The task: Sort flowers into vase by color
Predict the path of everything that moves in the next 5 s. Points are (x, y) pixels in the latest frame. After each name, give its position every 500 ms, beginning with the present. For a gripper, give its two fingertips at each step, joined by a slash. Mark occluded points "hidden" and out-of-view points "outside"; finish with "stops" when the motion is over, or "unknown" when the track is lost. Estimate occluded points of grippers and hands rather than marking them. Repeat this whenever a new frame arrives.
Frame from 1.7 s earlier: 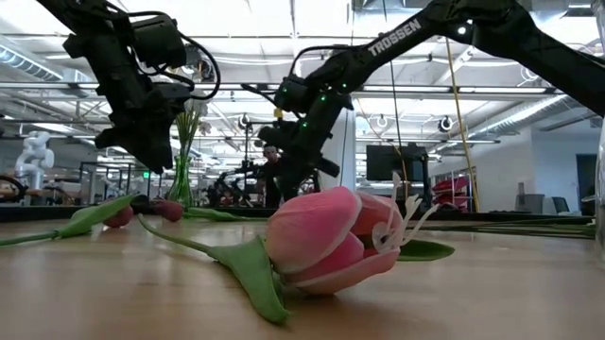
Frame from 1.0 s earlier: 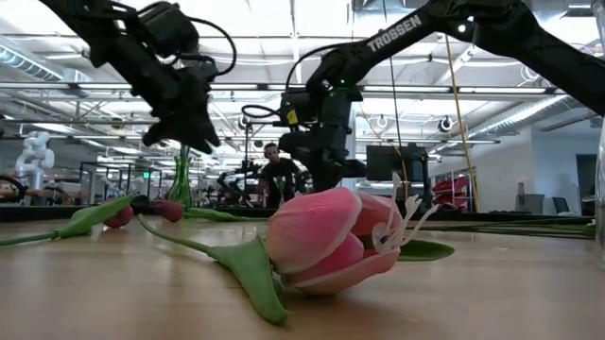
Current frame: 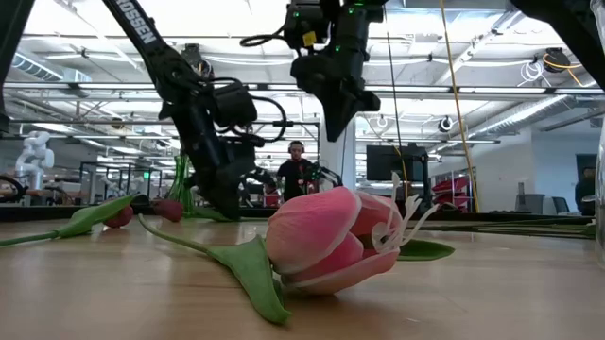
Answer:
dark red tulip: (210, 214) (206, 216) (202, 217) (199, 218) (199, 218) (199, 218) (218, 197) (312, 136) (447, 58) (527, 11) hidden
robot's left gripper: (233, 224)/(236, 224) (241, 217)/(240, 215) (237, 159)/(237, 154) (134, 140)/(134, 135) (114, 127)/(113, 123) (123, 118)/(120, 115) (126, 119)/(123, 116) (140, 110)/(138, 107) (153, 102)/(152, 98) (165, 93)/(164, 88) (162, 90)/(161, 84)
robot's right gripper: (332, 142)/(332, 142) (329, 136)/(329, 136) (327, 134)/(327, 134) (285, 148)/(285, 148) (242, 180)/(239, 181) (238, 223)/(236, 222) (243, 224)/(243, 224) (273, 87)/(273, 87) outside outside outside

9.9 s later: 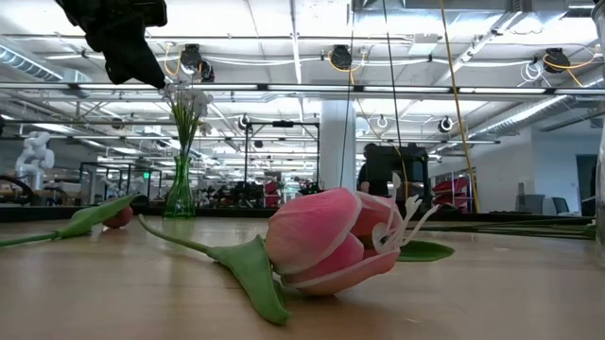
pink flower bunch: (539, 228) (539, 228) (539, 228) (539, 228) (539, 228) (539, 228) (539, 228) (539, 228) (529, 228) (501, 226) (467, 223)
robot's left gripper: (164, 86)/(163, 80) (164, 86)/(163, 80) (176, 78)/(176, 72) (246, 95)/(246, 91) (337, 117)/(337, 114) (420, 147)/(418, 147) (439, 202)/(437, 205) (432, 223)/(429, 228) (402, 258)/(401, 259) (356, 218)/(356, 218) (270, 165)/(270, 165)
robot's right gripper: outside outside outside (519, 101)/(519, 101) (438, 94)/(438, 94) (416, 93)/(416, 93) (408, 61)/(408, 61) (408, 62)/(408, 62) (408, 64)/(408, 64) (408, 64)/(408, 65) (409, 58)/(409, 58)

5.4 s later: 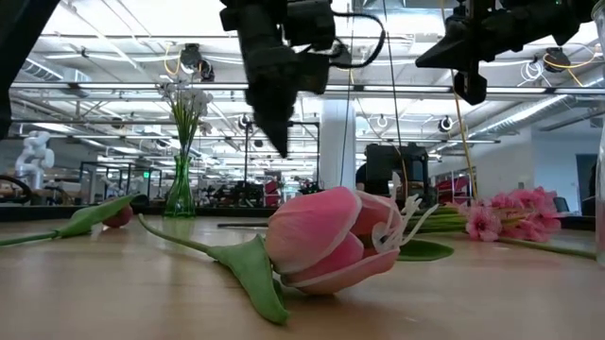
pink flower bunch: (440, 220) (440, 220) (440, 220) (431, 218) (362, 217) (285, 165) (269, 89) (250, 54) (216, 41) (187, 35) (166, 40)
robot's left gripper: (285, 156)/(285, 155) (337, 156)/(340, 151) (356, 216)/(358, 214) (346, 238)/(344, 239) (272, 230)/(272, 230) (221, 160)/(221, 160) (248, 71)/(248, 71) (253, 63)/(253, 63) (213, 32)/(213, 32) (194, 47)/(194, 47) (167, 62)/(167, 62)
robot's right gripper: (414, 64)/(414, 64) (418, 73)/(418, 73) (421, 77)/(421, 77) (420, 79)/(420, 79) (420, 79)/(420, 79) (420, 79)/(420, 79) (420, 80)/(420, 80) (424, 84)/(424, 84) (428, 93)/(428, 93) (428, 100)/(428, 100) (428, 100)/(428, 100)

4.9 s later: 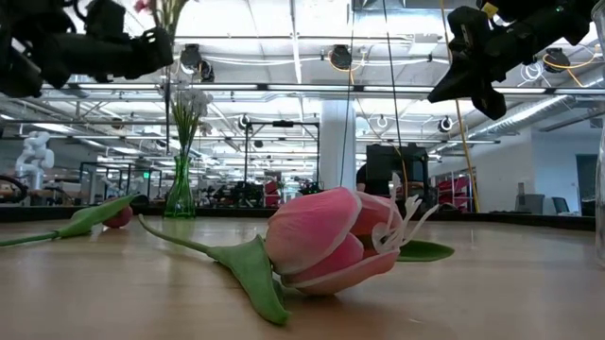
pink flower bunch: (167, 40) (161, 42) (168, 53) (176, 63) (183, 76) (190, 94) (195, 104) (196, 107) stops
robot's left gripper: (169, 59)/(169, 59) (164, 59)/(164, 59) (167, 57)/(167, 57) (175, 71)/(175, 71) (185, 95)/(185, 95) (191, 113)/(191, 113) (194, 127)/(194, 127) (193, 128)/(195, 128) (195, 131)/(201, 131) (192, 111)/(199, 109) (188, 65)/(194, 61)

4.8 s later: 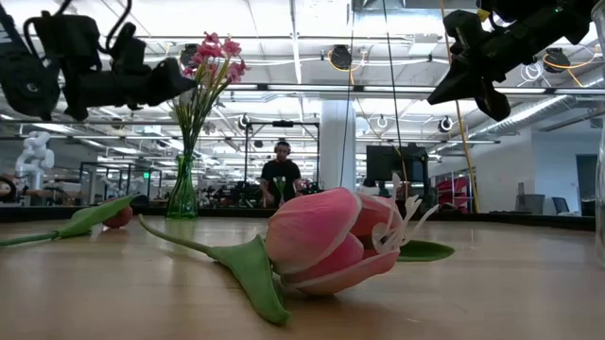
dark red tulip: (80, 222) (80, 222) (80, 222) (80, 222) (80, 222) (80, 222) (80, 222) (80, 222) (89, 204) (182, 104) (294, 34)
robot's left gripper: (189, 85)/(197, 82) (205, 51)/(210, 45) (240, 63)/(245, 57) (230, 61)/(233, 54) (174, 119)/(181, 114) (116, 180)/(128, 178) (73, 203)/(96, 202) (39, 237)/(72, 236) (49, 241)/(51, 240) (171, 94)/(171, 94) (309, 26)/(309, 26)
robot's right gripper: (427, 103)/(427, 103) (427, 102)/(427, 102) (424, 113)/(424, 113) (433, 130)/(433, 130) (434, 131)/(434, 131) (439, 135)/(439, 135) (442, 137)/(442, 137) (445, 139)/(445, 139) (446, 139)/(446, 139) (491, 150)/(491, 150) (409, 74)/(409, 74)

